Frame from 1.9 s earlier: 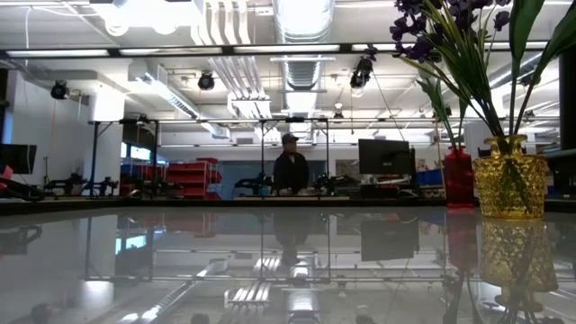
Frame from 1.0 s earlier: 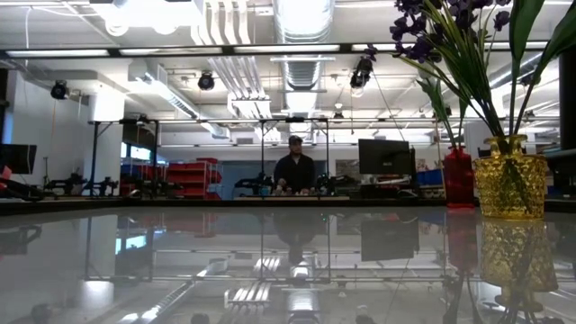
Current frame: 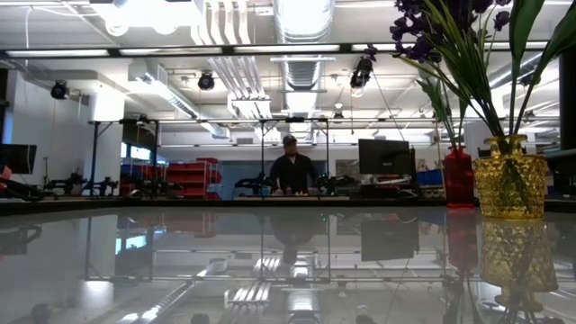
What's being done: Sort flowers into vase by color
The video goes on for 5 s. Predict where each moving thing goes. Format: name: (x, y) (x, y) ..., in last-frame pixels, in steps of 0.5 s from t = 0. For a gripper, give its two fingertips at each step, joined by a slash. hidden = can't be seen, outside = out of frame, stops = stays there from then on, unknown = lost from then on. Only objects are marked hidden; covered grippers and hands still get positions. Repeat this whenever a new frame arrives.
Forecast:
white tulip with green stem: (446, 98) (446, 101) (442, 103) (438, 103) stops
robot's right gripper: (430, 42)/(430, 42) (436, 56)/(437, 56) (429, 61)/(429, 61) (428, 59)/(428, 59) (430, 65)/(430, 65) (436, 85)/(438, 85) (434, 69)/(449, 70) (410, 5)/(421, 19) outside outside outside

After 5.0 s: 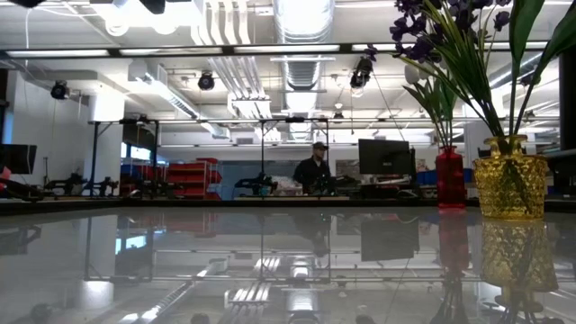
robot's left gripper: outside outside (179, 2)/outside (169, 32)/(165, 18) (162, 51)/(158, 37) (163, 62)/(159, 48) (164, 70)/(160, 57) (165, 79)/(161, 66) stops

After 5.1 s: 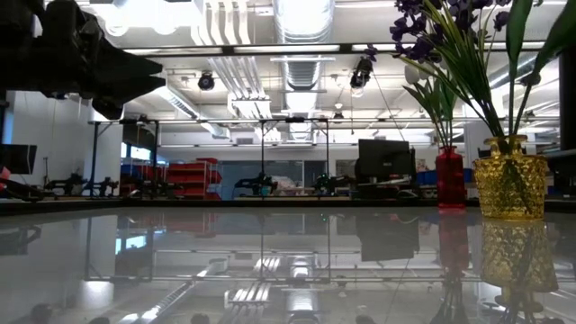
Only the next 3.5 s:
robot's left gripper: (165, 82)/(161, 70) (163, 80)/(161, 74) (164, 90)/(163, 88) (156, 82)/(154, 80) (152, 96)/(150, 95) (153, 101)/(151, 100) (153, 108)/(151, 106) (153, 115)/(152, 113)

